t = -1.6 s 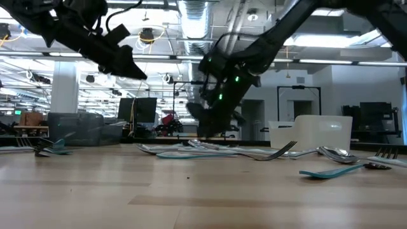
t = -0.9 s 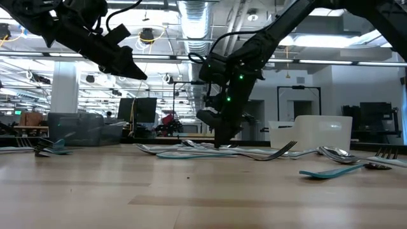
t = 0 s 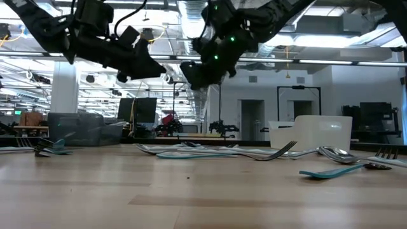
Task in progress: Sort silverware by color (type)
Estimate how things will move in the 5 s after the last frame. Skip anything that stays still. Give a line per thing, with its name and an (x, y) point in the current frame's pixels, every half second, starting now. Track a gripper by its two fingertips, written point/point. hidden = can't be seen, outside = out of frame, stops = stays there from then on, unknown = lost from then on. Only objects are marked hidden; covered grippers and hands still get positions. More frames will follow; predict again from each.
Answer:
white-handled spoon: (193, 74) (185, 72) (176, 72) (162, 80) (140, 79) (105, 100) (92, 120) (91, 125) (91, 127) stops
robot's left gripper: (161, 75)/(166, 71) (157, 69)/(163, 65) (157, 57)/(161, 55) (156, 65)/(156, 65) (144, 57)/(144, 57) (122, 77)/(122, 77) (116, 109)/(116, 110) (118, 109)/(121, 112) (129, 114)/(133, 119) (125, 116)/(128, 121) (123, 121)/(126, 125)
robot's right gripper: (193, 89)/(195, 89) (192, 80)/(194, 79) (189, 79)/(191, 78) (181, 82)/(186, 81) (180, 87)/(190, 87) (178, 87)/(186, 87) (182, 98)/(191, 98) (188, 107)/(197, 107) stops

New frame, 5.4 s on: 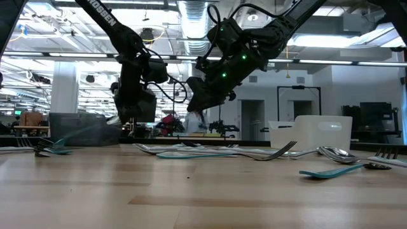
white-handled spoon: (91, 128) (84, 134) (82, 130) stops
robot's left gripper: (120, 120)/(121, 124) (112, 108)/(113, 110) (106, 113)/(108, 116) (149, 122)/(151, 124) (142, 115)/(144, 115) (138, 95)/(141, 95) (183, 120)/(187, 120) (193, 137)/(198, 137) (192, 140)/(195, 140) (192, 140)/(195, 140) (192, 156)/(193, 156)
robot's right gripper: (188, 110)/(196, 110) (188, 110)/(197, 110) (186, 110)/(195, 111) (201, 112)/(209, 111) (238, 113)/(246, 116) (242, 108)/(250, 113) (240, 100)/(246, 108) (242, 106)/(249, 112) (243, 107)/(250, 114) (237, 97)/(244, 105) (234, 90)/(241, 99)

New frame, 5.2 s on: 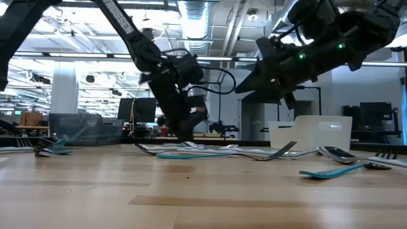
white and teal handled utensil: (189, 145) (198, 81) (210, 53) (209, 53) (211, 50) (207, 69) (193, 66) (197, 69) (132, 64) hidden hidden
robot's left gripper: (192, 146)/(192, 146) (204, 79)/(205, 79) (218, 50)/(218, 50) (213, 50)/(214, 50) (217, 46)/(218, 46) (215, 59)/(217, 59) (213, 62)/(216, 60) (212, 56)/(213, 56) (142, 59)/(142, 59) outside outside
robot's right gripper: (235, 91)/(243, 101) (230, 66)/(237, 79) (230, 27)/(232, 41) (230, 30)/(232, 38) (231, 27)/(236, 46) (225, 41)/(226, 41) (202, 25)/(202, 26) (204, 28)/(204, 28) (208, 21)/(209, 34) (210, 30)/(212, 43) (209, 27)/(212, 40)

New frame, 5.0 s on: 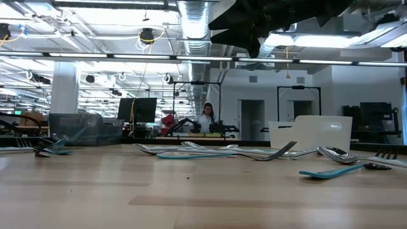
white-handled spoon: (234, 150) (234, 150) (234, 150) (234, 150) (234, 150) (234, 150) (234, 150) (234, 150) (233, 150) (234, 151) (241, 120)
robot's left gripper: outside outside (81, 55)/(82, 54) (138, 85)/(139, 85) (134, 82)/(135, 82) (104, 59)/(103, 55) (106, 50)/(106, 46) (106, 52)/(106, 49) (96, 79)/(97, 77) (101, 76)/(103, 74) (114, 60)/(117, 57)
robot's right gripper: (209, 27)/(212, 40) (210, 29)/(212, 42) (227, 62)/(230, 72) (255, 96)/(259, 102) (244, 119)/(249, 121) (237, 129)/(243, 131) (224, 136)/(230, 136) (230, 140)/(236, 139) (233, 149)/(239, 149) (240, 157)/(243, 156) (265, 148)/(266, 148)

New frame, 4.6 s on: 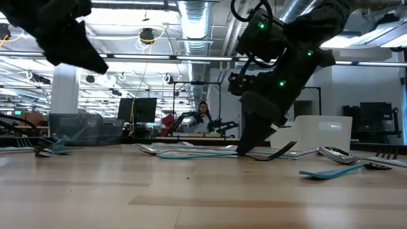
white-handled spoon: (81, 130) (81, 130) (81, 130) (81, 130) (81, 130) (81, 130) (82, 133) (83, 137) (84, 140) stops
white-handled spoon: (234, 151) (243, 113) (224, 66) (196, 47) (175, 51) (154, 55) (133, 78) (112, 105) (90, 132) stops
white-handled spoon: (368, 159) (378, 160) (382, 160) stops
white-handled utensil: (312, 152) (320, 153) (323, 153) stops
robot's left gripper: (106, 71)/(108, 68) (114, 60)/(118, 57) (132, 58)/(136, 56) (174, 47)/(180, 40) (180, 30)/(184, 26) (166, 46)/(166, 46) (129, 62)/(129, 62) (105, 98)/(104, 98) (104, 99)/(104, 101) (120, 71)/(123, 71) (153, 46)/(154, 42)
robot's right gripper: (245, 159)/(246, 158) (264, 135)/(265, 135) (220, 55)/(221, 57) (210, 60)/(213, 58) (209, 60)/(212, 59) (209, 68)/(215, 66) (204, 93)/(214, 91) (205, 98)/(216, 97) (222, 115)/(232, 112) (260, 109)/(268, 108) (317, 112)/(322, 113)

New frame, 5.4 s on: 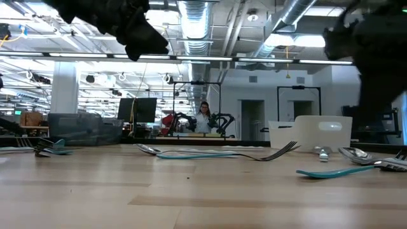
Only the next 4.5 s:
teal-handled black fork: (352, 170) (354, 172) (356, 172) (354, 172) (346, 166) (294, 104) (264, 73) (277, 85) (302, 109) (321, 128)
white-handled spoon: (382, 160) (382, 160) (382, 160) (381, 160) (381, 156) (325, 153) (317, 155) stops
teal-handled black fork: (228, 154) (228, 154) (228, 154) (228, 154) (228, 154) (221, 153) (215, 153) stops
robot's left gripper: (168, 51)/(168, 45) (160, 56)/(158, 48) (141, 48)/(135, 38) (136, 48)/(129, 37) (99, 48)/(83, 34) (115, 35)/(104, 22) (124, 33)/(115, 22) (125, 76)/(120, 70) (129, 78)/(124, 74) (130, 78)/(125, 74)
robot's right gripper: (359, 122)/(363, 125) (382, 154)/(390, 160) outside outside outside (366, 124)/(366, 125) (283, 79)/(283, 79) (301, 96)/(301, 96) (317, 107)/(319, 106) (316, 111)/(325, 111)

